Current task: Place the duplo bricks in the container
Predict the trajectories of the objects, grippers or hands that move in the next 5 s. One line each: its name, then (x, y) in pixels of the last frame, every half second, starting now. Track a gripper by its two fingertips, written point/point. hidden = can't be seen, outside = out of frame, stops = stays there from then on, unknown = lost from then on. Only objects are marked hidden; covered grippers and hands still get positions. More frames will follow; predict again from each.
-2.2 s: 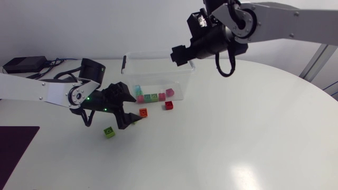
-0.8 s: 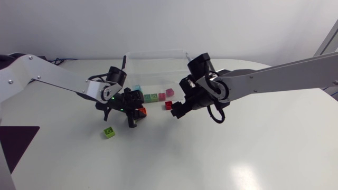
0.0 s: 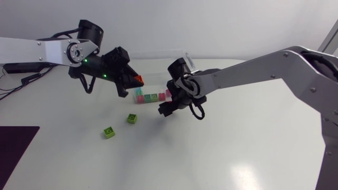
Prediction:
orange duplo brick: (138, 80) (134, 49) hidden hidden (168, 88) stops
robot's left gripper: (141, 83)/(143, 89) (136, 52)/(139, 56) (141, 57)/(145, 61) (139, 52)/(148, 63) (130, 49)/(142, 63) (121, 55)/(132, 71) (121, 74)/(130, 91) (125, 106)/(130, 124) (127, 111)/(131, 128) (127, 109)/(131, 126) (131, 109)/(135, 126)
robot's right gripper: (165, 112)/(180, 105) (162, 111)/(177, 106) (162, 108)/(176, 104) (163, 108)/(176, 105) (168, 109)/(177, 107) (169, 108)/(175, 107) (174, 112)/(180, 111) (169, 83)/(176, 82) (168, 56)/(176, 55) (165, 63)/(180, 61) (173, 69)/(190, 65)

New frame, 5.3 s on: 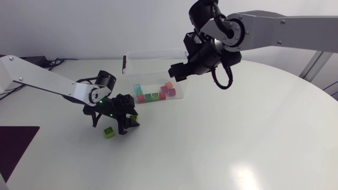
lime green duplo brick: (134, 119) (129, 107) (138, 95) (151, 83) (163, 85) (163, 85) (163, 85) (163, 85) (163, 85) (164, 84) (166, 83)
lime green duplo brick: (109, 132) (109, 132) (109, 132) (109, 132) (109, 132) (111, 127) (117, 98) (123, 69) (133, 58) (154, 79) (158, 84)
robot's left gripper: (137, 117)/(139, 129) (133, 115)/(134, 121) (137, 55)/(140, 61) (128, 51)/(137, 64) (102, 98)/(112, 115) (103, 124)/(111, 141) (108, 131)/(113, 141) (110, 88)/(113, 94) (133, 59)/(137, 63) (136, 62)/(146, 71) (111, 51)/(127, 63)
robot's right gripper: (176, 79)/(194, 74) (177, 83)/(195, 77) (165, 98)/(181, 90) (162, 101)/(178, 92) (163, 101)/(180, 92) (168, 102)/(184, 93) (170, 103)/(186, 94) (173, 103)/(189, 94) (181, 102)/(197, 94) (187, 100)/(204, 92) (209, 85)/(231, 78)

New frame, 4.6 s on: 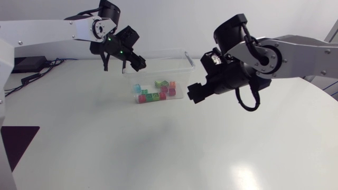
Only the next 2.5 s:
robot's left gripper: (135, 59)/(146, 69) (104, 52)/(121, 64) (73, 59)/(96, 72) (50, 79)/(77, 92) (43, 95)/(72, 107) (43, 107)/(73, 119)
robot's right gripper: (190, 97)/(208, 89) (215, 84)/(238, 77) (244, 84)/(272, 79) (265, 95)/(296, 91) (276, 104)/(311, 98) (279, 112)/(316, 106)

